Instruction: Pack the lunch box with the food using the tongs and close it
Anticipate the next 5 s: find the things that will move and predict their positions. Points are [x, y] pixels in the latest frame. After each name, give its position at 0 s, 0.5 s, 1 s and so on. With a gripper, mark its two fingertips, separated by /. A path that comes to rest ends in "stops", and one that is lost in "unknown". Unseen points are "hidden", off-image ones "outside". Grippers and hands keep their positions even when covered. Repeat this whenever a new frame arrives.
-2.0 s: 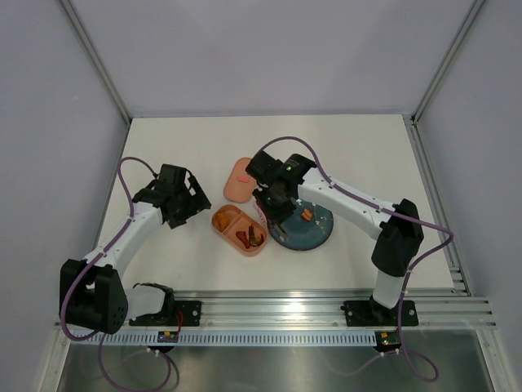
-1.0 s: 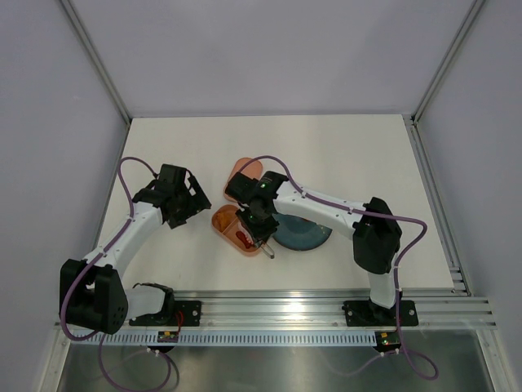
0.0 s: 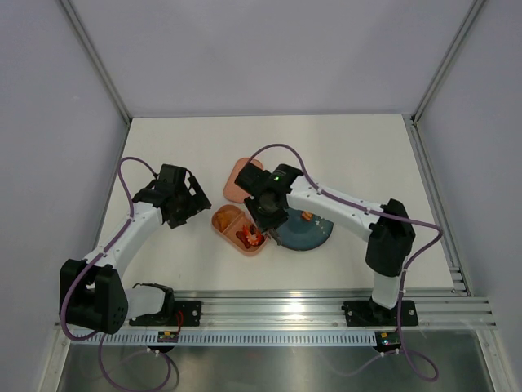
pink-tipped metal tongs: [264, 226] [312, 224] [312, 222] [310, 222] [308, 222] [304, 223] [303, 224] [302, 225] [296, 228] [293, 227] [291, 220]
robot's right gripper: [265, 232]/[273, 227] [314, 227]/[325, 226] [309, 229]/[320, 229] [308, 229]/[319, 229] [307, 229]/[317, 229] [302, 230]/[311, 229] [302, 229]/[312, 227] [300, 232]/[311, 231] [293, 239]/[305, 238] [293, 236]/[301, 235] [291, 228]/[299, 227]

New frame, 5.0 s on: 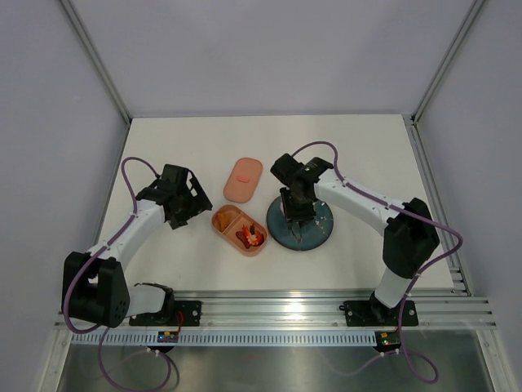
pink-tipped metal tongs: [291, 220] [267, 227] [255, 234] [252, 233] [253, 230] [267, 213] [323, 186] [347, 189] [362, 189] stops
robot's left gripper: [187, 221]/[209, 208] [187, 222]/[209, 208] [186, 224]/[209, 210] [186, 224]/[209, 210] [186, 224]/[209, 210] [186, 224]/[209, 210] [185, 222]/[208, 209] [185, 209]/[209, 198] [194, 186]/[221, 181] [217, 169]/[235, 169] [226, 175]/[240, 174]
robot's right gripper: [291, 227]/[298, 226] [264, 236]/[272, 233] [256, 241]/[263, 238] [250, 241]/[261, 238] [252, 239]/[262, 235] [265, 220]/[272, 218] [317, 195]/[325, 196] [361, 196]/[369, 198] [352, 187]/[374, 193] [352, 173]/[375, 182] [333, 185]/[357, 192]

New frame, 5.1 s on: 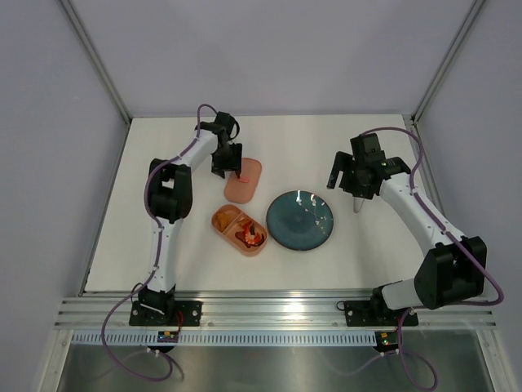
salmon-pink lunch box lid: [243, 180] [244, 181] [245, 182] [245, 182] [245, 182] [245, 182] [245, 182] [240, 181] [240, 168] [251, 193] [246, 212]
robot's left gripper: [225, 177]/[239, 177] [231, 179]/[235, 178] [232, 181]/[232, 181] [231, 177]/[231, 177] [217, 176]/[236, 172] [216, 183]/[235, 175] [225, 187]/[240, 179] [224, 187]/[240, 179] [207, 172]/[228, 162] [182, 163]/[207, 155] [185, 180]/[209, 171]
robot's right gripper: [330, 186]/[353, 193] [323, 190]/[347, 196] [321, 191]/[345, 197] [320, 192]/[343, 198] [278, 187]/[297, 188] [253, 176]/[265, 177] [253, 182]/[257, 183] [255, 181]/[255, 181] [254, 166]/[254, 166] [269, 188]/[269, 188] [259, 207]/[259, 207]

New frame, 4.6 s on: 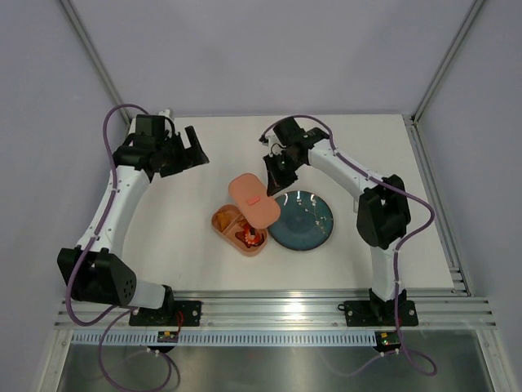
salmon-pink lunch box lid: [254, 201] [244, 215] [239, 224] stops
robot's left gripper: [183, 169]/[207, 160] [185, 181]/[210, 172] [188, 183]/[212, 175] [189, 184]/[213, 176] [190, 186]/[213, 177] [192, 189]/[215, 180] [198, 191]/[214, 184] [221, 199]/[222, 199] [220, 219]/[220, 219] stops
robot's right gripper: [270, 194]/[270, 194] [257, 210]/[257, 210] [254, 215]/[254, 215] [251, 219]/[251, 219] [252, 218]/[252, 218] [252, 218]/[253, 218] [246, 219]/[255, 214] [253, 204]/[253, 204] [246, 224]/[246, 224] [242, 227]/[242, 227] [240, 227]/[240, 227]

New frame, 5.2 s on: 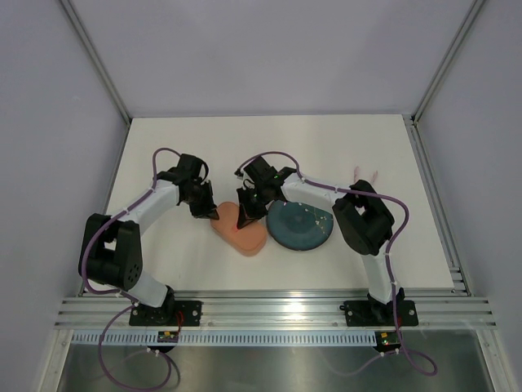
robot's left gripper: [218, 217]/[218, 217] [216, 218]/[216, 218] [213, 219]/[213, 219] [217, 212]/[217, 212] [221, 213]/[221, 213] [220, 207]/[220, 207] [220, 209]/[220, 208] [215, 214]/[215, 213] [200, 231]/[200, 231] [207, 232]/[207, 232] [213, 219]/[213, 219]

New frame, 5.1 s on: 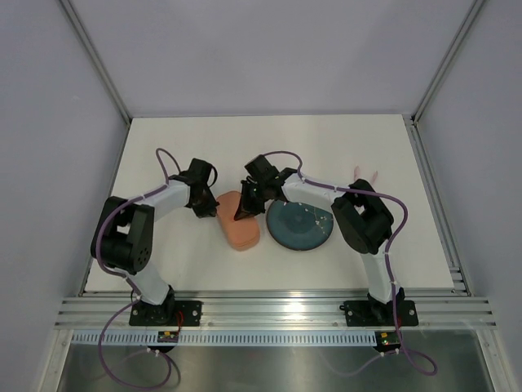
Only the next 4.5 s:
salmon-pink lunch box lid: [237, 219] [229, 213] [230, 211] stops
salmon-pink divided lunch box: [238, 222] [229, 216] [230, 214] stops
robot's left gripper: [214, 214]/[214, 214] [215, 185]/[215, 185] [209, 186]/[209, 186] [210, 198]/[210, 198] [218, 215]/[218, 215] [218, 215]/[218, 215] [221, 216]/[221, 216] [220, 216]/[220, 216] [219, 200]/[219, 200] [209, 187]/[209, 187]
robot's right gripper: [236, 219]/[236, 219] [226, 212]/[226, 212] [232, 209]/[232, 209] [237, 202]/[237, 202] [238, 188]/[238, 188] [238, 189]/[238, 189] [238, 191]/[238, 191] [238, 190]/[238, 190] [239, 179]/[239, 179] [268, 164]/[296, 165]

